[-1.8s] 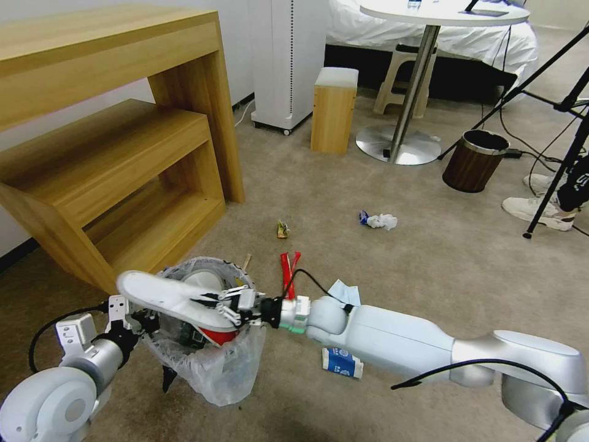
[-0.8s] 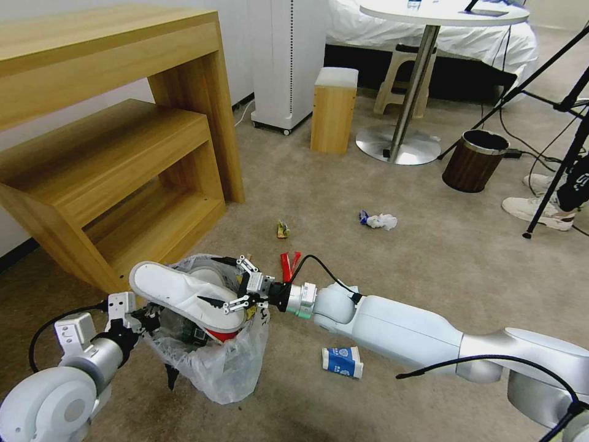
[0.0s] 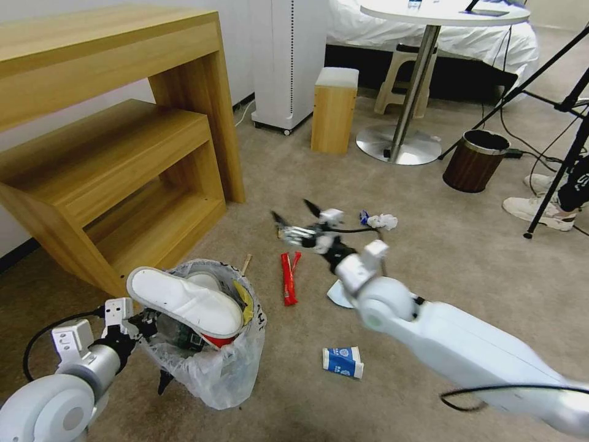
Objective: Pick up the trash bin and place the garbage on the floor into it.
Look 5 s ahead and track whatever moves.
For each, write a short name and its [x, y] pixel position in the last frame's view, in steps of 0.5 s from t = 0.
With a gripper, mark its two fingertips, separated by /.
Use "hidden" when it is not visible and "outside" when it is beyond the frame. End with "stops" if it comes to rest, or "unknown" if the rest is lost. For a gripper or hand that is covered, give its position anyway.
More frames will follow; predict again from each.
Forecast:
blue and white milk carton: [342, 362] [342, 362] [342, 362] [342, 362] [342, 362] [342, 361] [343, 357] [325, 316] [293, 289] [261, 287] [228, 284]
robot's right gripper: [314, 205]/[281, 215] [381, 278]/[347, 285] [370, 297]/[347, 322] [367, 314]/[359, 347] [355, 327]/[348, 356] [351, 346]/[344, 371] [345, 359]/[343, 366] [331, 322]/[331, 322] [278, 255]/[278, 256] [244, 259]/[244, 260] [229, 287]/[229, 287]

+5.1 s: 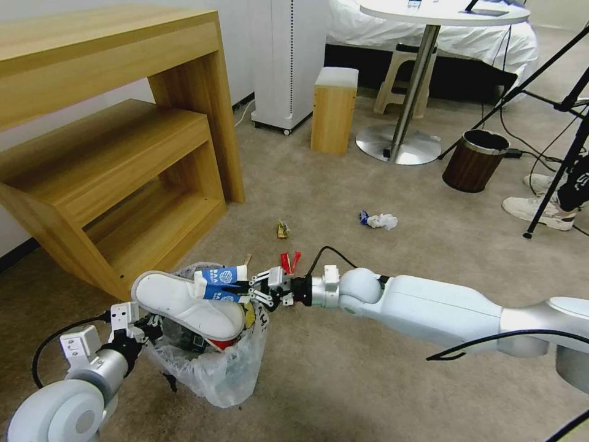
trash bin with plastic liner: [207, 333] [207, 332] [207, 331] [207, 332] [208, 333] [204, 333] [205, 337] [205, 341] [206, 343] [192, 343] [175, 348]
white slipper: [189, 305] [188, 308] [188, 310] [191, 313] [193, 317] [183, 320] [185, 323] [187, 325] [189, 328] [175, 329] [159, 336]
blue and white milk carton: [222, 284] [204, 297] [187, 310] [196, 312] [204, 315] [205, 316] [208, 324] [212, 332] [214, 336] [200, 336] [186, 342]
robot's left gripper: [166, 308]/[167, 308] [165, 309]/[165, 309] [165, 310]/[165, 309] [166, 309]/[166, 309] [165, 312]/[165, 312] [156, 318]/[156, 318] [160, 320]/[160, 320] [159, 321]/[159, 321] [161, 322]/[161, 322] [148, 323]/[148, 323] [129, 333]/[129, 333]
robot's right gripper: [224, 290]/[224, 291] [198, 301]/[198, 301] [192, 316]/[192, 316] [205, 318]/[205, 318] [205, 301]/[201, 323] [212, 245]/[194, 285] [211, 232]/[189, 271] [273, 171]/[241, 190] [368, 217]/[337, 220] [381, 226]/[349, 230] [398, 226]/[365, 228]

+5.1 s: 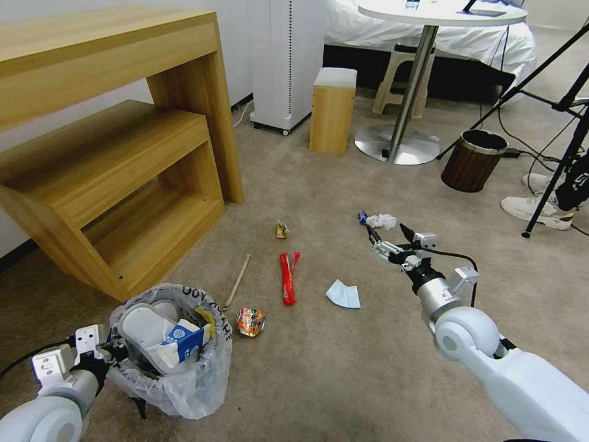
crushed orange can: [251, 322] [251, 322] [254, 322] [259, 322] [265, 322] [268, 323] [268, 323] [268, 323] [268, 323] [268, 323] [268, 332]
light blue face mask: [344, 295] [344, 295] [346, 295] [352, 295] [357, 296] [360, 296] [360, 296] [360, 296] [360, 296] [360, 296] [362, 304]
robot's right gripper: [402, 226]/[369, 227] [429, 235]/[392, 235] [444, 237]/[405, 237] [442, 238]/[404, 239] [441, 238]/[403, 239] [438, 235]/[399, 238] [441, 234]/[402, 237] [452, 237]/[412, 240] [452, 240]/[412, 243] [450, 240]/[410, 243] [448, 239]/[409, 243]

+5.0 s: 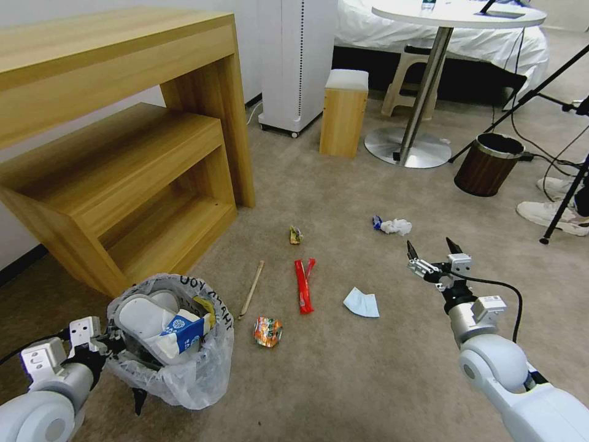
trash bin with plastic liner: [171, 341] [172, 342] [172, 344] [173, 344] [174, 343] [174, 342] [175, 341] [176, 339] [178, 338] [181, 337] [182, 334]
robot's left gripper: [125, 326]/[125, 326] [126, 328]/[126, 328] [126, 332]/[126, 332] [126, 335]/[126, 335] [129, 331]/[129, 331] [130, 330]/[130, 330] [130, 331]/[130, 331] [130, 331]/[130, 331] [132, 330]/[132, 330] [136, 326]/[136, 326] [137, 325]/[138, 324]
robot's right gripper: [448, 239]/[409, 243] [426, 245]/[389, 249] [370, 254]/[346, 259] [332, 277]/[310, 278] [301, 296]/[276, 295] [302, 333]/[271, 331] [299, 336]/[270, 336] [302, 335]/[277, 336] [297, 331]/[275, 333] [288, 334]/[279, 336] [283, 329]/[281, 329]

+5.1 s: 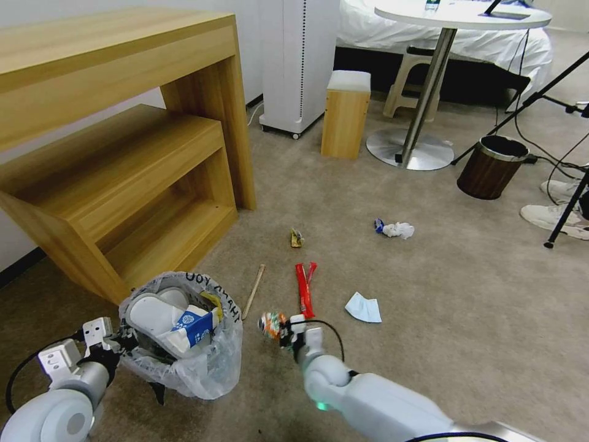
crushed orange can: [273, 326] [280, 291] [237, 277] [201, 286] [189, 303] [181, 324] [172, 338] stops
robot's right gripper: [285, 322]/[283, 323] [292, 286]/[290, 288] [252, 278]/[250, 281] [211, 271]/[209, 274] [204, 295]/[202, 298] [207, 296]/[200, 305] [233, 255]/[212, 274] [322, 201]/[295, 200] [391, 245]/[361, 235] [411, 277]/[380, 264] [425, 312]/[392, 300]

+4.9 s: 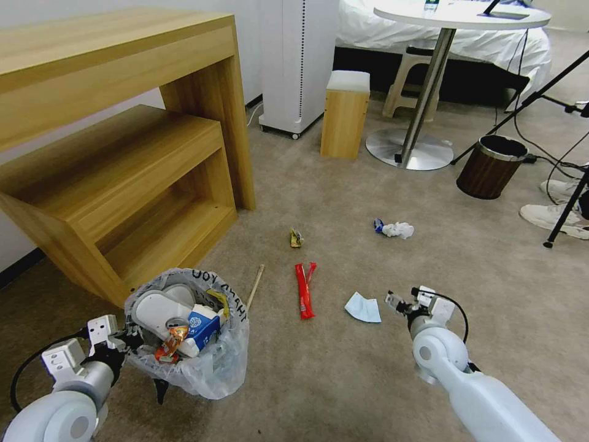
light blue face mask: [364, 308] [364, 308] [364, 308] [364, 308] [364, 308] [364, 308] [365, 308] [366, 308] [337, 273] [281, 257] [237, 260]
robot's right gripper: [424, 308]/[391, 295] [420, 319]/[388, 308] [402, 299]/[372, 296] [389, 290]/[365, 289] [371, 295]/[347, 295] [370, 311]/[348, 312] [370, 314]/[355, 315] [365, 315]/[364, 315] [337, 276]/[337, 276] [289, 273]/[289, 274] [240, 271]/[240, 272]

